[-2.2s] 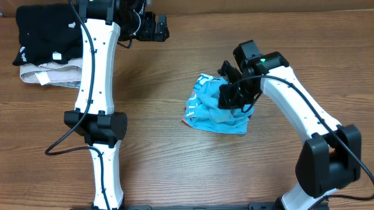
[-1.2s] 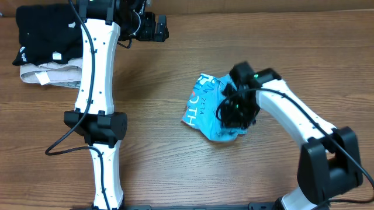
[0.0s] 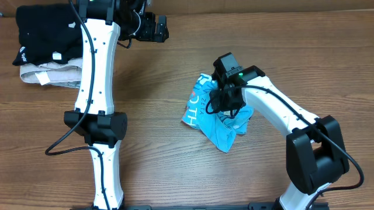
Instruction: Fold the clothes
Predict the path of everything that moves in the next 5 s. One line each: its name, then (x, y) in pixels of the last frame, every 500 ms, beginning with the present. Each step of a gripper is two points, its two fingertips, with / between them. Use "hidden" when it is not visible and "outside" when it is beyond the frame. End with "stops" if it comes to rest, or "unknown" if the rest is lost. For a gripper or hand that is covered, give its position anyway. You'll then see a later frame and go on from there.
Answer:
blue printed T-shirt: (217, 110) (217, 110) (220, 110) (230, 109) (229, 111) (229, 111) (229, 110) (234, 106) stops
robot's left gripper: (140, 37)/(168, 36) (140, 37)/(168, 36) (140, 37)/(168, 36) (140, 37)/(168, 36) (138, 37)/(166, 36) (138, 37)/(166, 36) (138, 37)/(166, 37) (138, 38)/(166, 37) (139, 40)/(167, 40) (176, 52)/(205, 58) (204, 78)/(229, 87)
robot's right gripper: (213, 108)/(225, 106) (220, 107)/(220, 107) (237, 111)/(238, 111) (246, 110)/(250, 111) (235, 79)/(247, 79) (226, 91)/(239, 88) (245, 79)/(245, 79) (268, 69)/(268, 69) (261, 77)/(277, 81) (275, 68)/(299, 78) (294, 70)/(317, 84)

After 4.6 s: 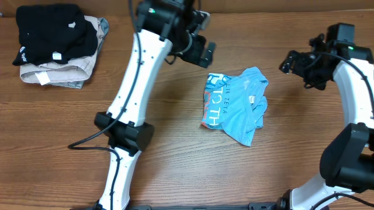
blue printed T-shirt: (236, 104) (236, 104) (234, 104) (229, 102) (207, 90) (183, 79) (178, 76) (178, 76) (178, 76) (177, 76) (162, 77)
robot's left gripper: (184, 55)/(212, 62) (209, 84)/(232, 94) (220, 97)/(242, 111) (208, 99)/(228, 115) (174, 82)/(195, 95) (163, 77)/(186, 87) (195, 60)/(221, 62) (191, 66)/(218, 67) (186, 71)/(211, 72) (185, 77)/(205, 79) (181, 81)/(182, 81)
robot's right gripper: (281, 68)/(304, 80) (294, 70)/(317, 85) stops

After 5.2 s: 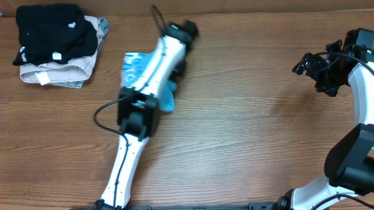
blue printed T-shirt: (151, 78) (133, 42) hidden hidden (22, 32) (14, 33) (26, 33) (39, 33) (44, 33) stops
robot's left gripper: (162, 77)/(163, 77) (134, 36)/(135, 36) (56, 6)/(58, 6) outside (13, 10)/(15, 11) (1, 25)/(3, 25) (20, 17)/(22, 17) (71, 12)/(100, 17) (36, 17)/(65, 7) (38, 29)/(64, 19) (51, 39)/(77, 31)

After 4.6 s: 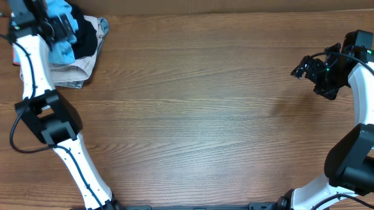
robot's left gripper: (47, 39)/(72, 30) (52, 38)/(77, 31) (44, 14)/(74, 7) (25, 5)/outside (29, 14)/(65, 4) stops
robot's right gripper: (292, 74)/(314, 90) (291, 75)/(314, 90) (292, 71)/(313, 86) (291, 54)/(316, 65) (301, 48)/(336, 50) (294, 72)/(327, 76) (293, 75)/(326, 79) (299, 53)/(334, 55) (268, 77)/(304, 64) (255, 110)/(286, 95) (252, 123)/(283, 109)

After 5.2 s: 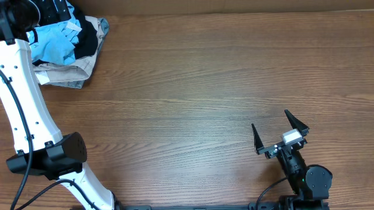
robot's left gripper: (29, 14)/(65, 4) (29, 14)/(65, 4) (29, 14)/(65, 4) (30, 14)/(65, 4) (30, 15)/(66, 6) (47, 69)/(85, 60) (74, 93)/(111, 91) (92, 110)/(126, 114) (96, 116)/(129, 120) (97, 120)/(128, 121) (98, 124)/(129, 124)

